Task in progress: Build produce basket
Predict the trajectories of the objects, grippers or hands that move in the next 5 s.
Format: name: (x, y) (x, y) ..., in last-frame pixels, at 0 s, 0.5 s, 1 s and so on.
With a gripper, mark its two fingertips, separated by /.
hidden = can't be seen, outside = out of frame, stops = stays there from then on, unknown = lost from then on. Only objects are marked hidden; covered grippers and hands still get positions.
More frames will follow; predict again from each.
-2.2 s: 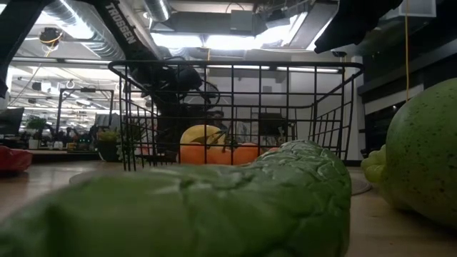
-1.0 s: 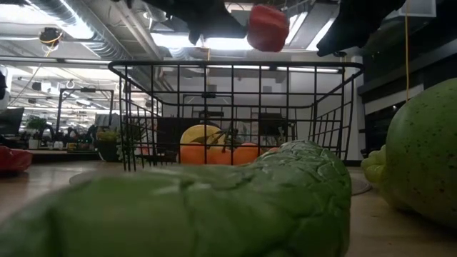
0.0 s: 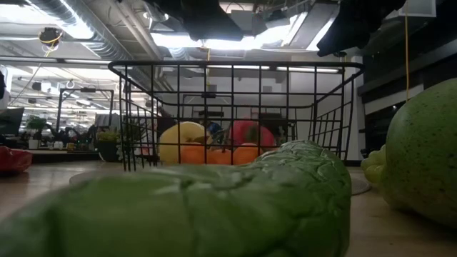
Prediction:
dark grape bunch with leaves: hidden hidden hidden hidden hidden hidden hidden hidden (109, 2) (153, 3) (206, 8)
long red chili pepper: (7, 160) (7, 160) (7, 160) (7, 160) (7, 160) (9, 160) (11, 161) (17, 161) (23, 161) stops
left gripper: (241, 38)/(247, 33) (189, 49)/(184, 43) outside outside outside outside outside outside outside outside (210, 12)/(216, 8)

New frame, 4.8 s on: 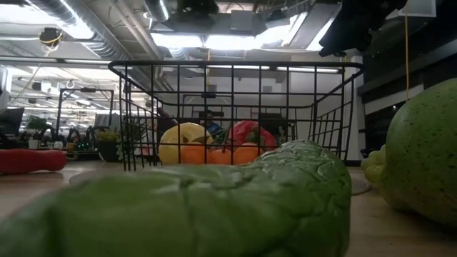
dark grape bunch with leaves: (186, 3) (237, 16) (244, 20) (260, 74) (276, 127) (279, 138) stops
left gripper: (189, 6)/(196, 2) (241, 21)/(246, 17) (246, 27)/(253, 21) (205, 30)/(216, 25) (164, 34)/(178, 28) (117, 60)/(127, 51) (103, 75)/(115, 72) (102, 77)/(113, 76) (98, 76)/(108, 76) (94, 75)/(103, 76) (94, 75)/(103, 76)
right gripper: (319, 43)/(321, 55) (319, 43)/(321, 55) (319, 43)/(321, 55) (320, 45)/(322, 57) (322, 47)/(324, 58) (349, 65)/(359, 71) (393, 104)/(421, 105) (405, 102)/(439, 101) (396, 69)/(428, 66) (387, 37)/(416, 32) outside

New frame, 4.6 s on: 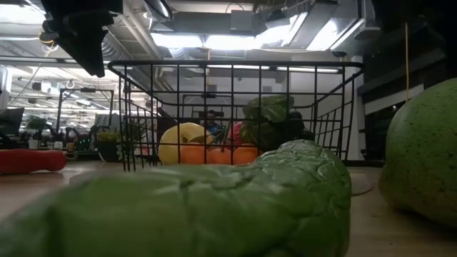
left gripper: (94, 75)/(102, 76) (94, 75)/(103, 76) (94, 75)/(103, 76) (96, 75)/(105, 76) (98, 74)/(107, 75) (98, 74)/(107, 75) (99, 75)/(109, 76) (99, 75)/(109, 76) (89, 77)/(99, 78) (49, 79)/(57, 80) (8, 96)/(16, 95)
right gripper: (386, 30)/(414, 25) outside outside outside outside outside outside outside outside outside (333, 25)/(349, 13)

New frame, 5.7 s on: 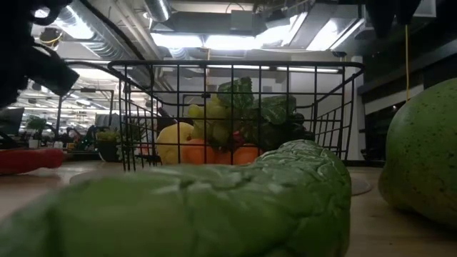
long red chili pepper: (21, 161) (27, 161) (54, 126) (95, 68) (137, 10) (183, 18) (238, 75) hidden hidden hidden hidden
left gripper: (0, 163)/(7, 156) (3, 163)/(13, 157) (32, 132)/(43, 124) (78, 81)/(90, 69) (125, 30)/(136, 14) (169, 33)/(175, 18) (203, 39)/(200, 30) (197, 44)/(200, 36) (175, 51)/(171, 44) (120, 56)/(126, 52) (116, 38)/(119, 33)
right gripper: (381, 37)/(404, 24) (380, 34)/(401, 21) (379, 32)/(400, 18) (379, 29)/(401, 15) (378, 27)/(401, 13) (373, 26)/(396, 11) (368, 24)/(391, 9) (366, 24)/(388, 9) (365, 23)/(387, 8) (364, 22)/(386, 7) (361, 21)/(383, 4)

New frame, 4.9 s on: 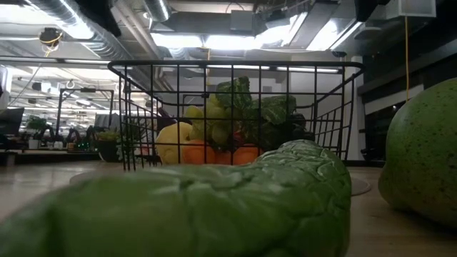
left gripper: (116, 36)/(121, 33) (115, 43)/(112, 34) (115, 51)/(107, 37) (117, 61)/(111, 49) (120, 74)/(113, 63) (121, 80)/(114, 70) stops
right gripper: (361, 21)/(384, 4) (358, 20)/(380, 3) (352, 19)/(373, 3) (338, 18)/(358, 3) (327, 20)/(350, 2) outside outside outside outside (205, 10)/(307, 0) outside

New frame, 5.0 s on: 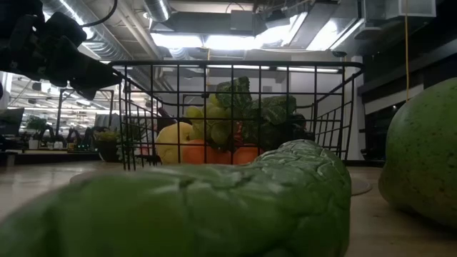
long wrinkled green gourd: (207, 207) (207, 207) (207, 207) (207, 207) (207, 207) (203, 207) (186, 204) (168, 202) (232, 71) hidden hidden
right gripper: outside outside (204, 17)/(314, 0) (206, 20)/(320, 0) (215, 51)/(342, 38) (241, 166)/(387, 195) (240, 181)/(341, 213) (239, 197)/(295, 232) (239, 71)/(298, 86) outside outside

